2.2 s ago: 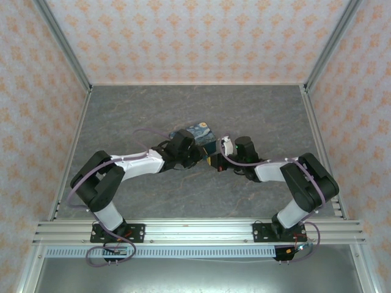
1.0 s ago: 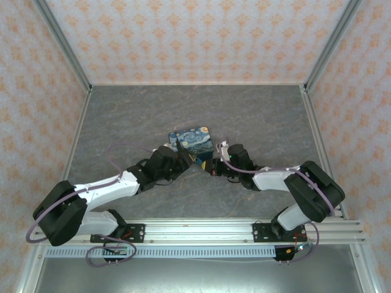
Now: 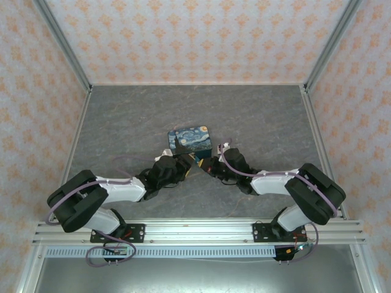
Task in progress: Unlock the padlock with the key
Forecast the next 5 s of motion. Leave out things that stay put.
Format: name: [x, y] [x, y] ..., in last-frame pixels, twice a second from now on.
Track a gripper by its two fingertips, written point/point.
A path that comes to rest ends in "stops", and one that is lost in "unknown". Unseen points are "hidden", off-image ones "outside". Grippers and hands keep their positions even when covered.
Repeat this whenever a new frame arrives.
robot's left gripper: [190, 167]/[194, 159] [194, 164]/[196, 158] [195, 163]/[197, 159] [196, 161]/[197, 160] [193, 163]/[194, 162] stops
robot's right gripper: [200, 163]/[200, 164] [200, 165]/[200, 165] [200, 165]/[200, 165] [200, 164]/[200, 165] [206, 159]/[214, 161] [205, 164]/[216, 155] [207, 171]/[213, 157] [205, 173]/[208, 162] [201, 170]/[203, 164] [200, 169]/[201, 166] [199, 166]/[199, 166]

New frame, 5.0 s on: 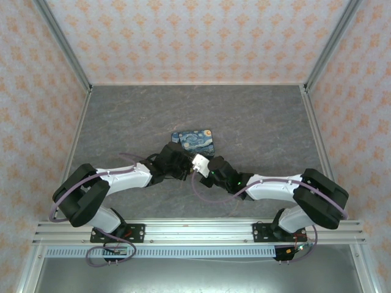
robot's left gripper: [194, 165]/[195, 164] [193, 163]/[193, 162] [191, 162]/[191, 161] [190, 162]/[191, 161] [190, 162]/[190, 161] [187, 168]/[190, 162] [169, 165]/[176, 149] [154, 162]/[162, 146] [151, 151]/[163, 136] [160, 140]/[174, 130] [167, 143]/[179, 135]
robot's right gripper: [199, 166]/[199, 166] [197, 165]/[197, 165] [195, 164]/[196, 164] [196, 163]/[196, 163] [195, 164]/[196, 164] [197, 166]/[197, 166] [195, 163]/[195, 163] [195, 166]/[195, 166] [194, 164]/[199, 168] [199, 154]/[209, 160] [199, 143]/[212, 150]

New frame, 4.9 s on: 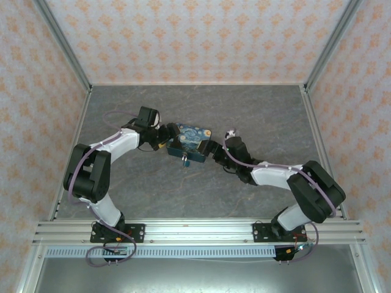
Starry Night tin box: [189, 142] [188, 144] [186, 147] stops
robot's left gripper: [166, 143]/[178, 134] [171, 146]/[183, 139] [171, 164]/[183, 157] [156, 156]/[172, 148] [149, 138]/[169, 132] [150, 143]/[170, 139] stops
robot's right gripper: [200, 145]/[213, 152] [197, 139]/[210, 145] [191, 136]/[203, 139] [212, 128]/[224, 131] [201, 154]/[210, 156] [192, 158]/[200, 160] [188, 157]/[195, 159] [188, 158]/[193, 159] [189, 159]/[192, 160] [190, 161]/[192, 161] [191, 162]/[192, 162]

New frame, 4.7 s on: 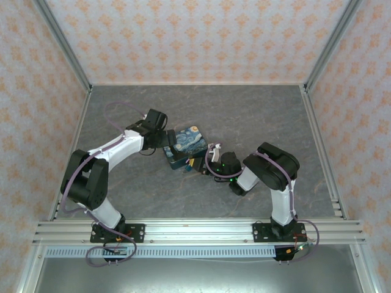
small teal padlock: [189, 167] [189, 167] [189, 167] [189, 167] [188, 167] [190, 165] [194, 162] [204, 162] [217, 171] [229, 190] [227, 188]
small silver key: [185, 171] [186, 172] [186, 172] [186, 172] [185, 173] [185, 170] [190, 167] [201, 168] [216, 177] [227, 197] [224, 194]
robot's left gripper: [152, 143]/[171, 139] [152, 143]/[171, 139] [152, 143]/[171, 139] [152, 143]/[171, 139] [152, 143]/[171, 139] [152, 143]/[171, 139] [151, 144]/[170, 139] [145, 140]/[165, 134] [137, 153]/[156, 146] [136, 156]/[154, 149] [134, 149]/[154, 143]
robot's right gripper: [190, 161]/[192, 162] [191, 162]/[191, 162] [191, 161]/[195, 162] [189, 162]/[192, 163] [189, 163]/[190, 163] [193, 161]/[193, 161] [197, 157]/[197, 157] [206, 157]/[206, 157] [220, 167]/[221, 167] [228, 185]/[229, 185] [226, 167]/[240, 168]

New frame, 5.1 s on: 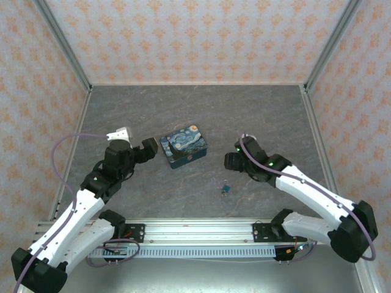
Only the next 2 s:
robot's left gripper: [132, 146]/[152, 140] [110, 140]/[134, 133] [106, 142]/[129, 136] [106, 146]/[128, 140] [114, 142]/[136, 138]
robot's right gripper: [229, 159]/[245, 160] [261, 139]/[285, 144] [268, 146]/[290, 151] [268, 137]/[288, 143] [265, 132]/[285, 137]

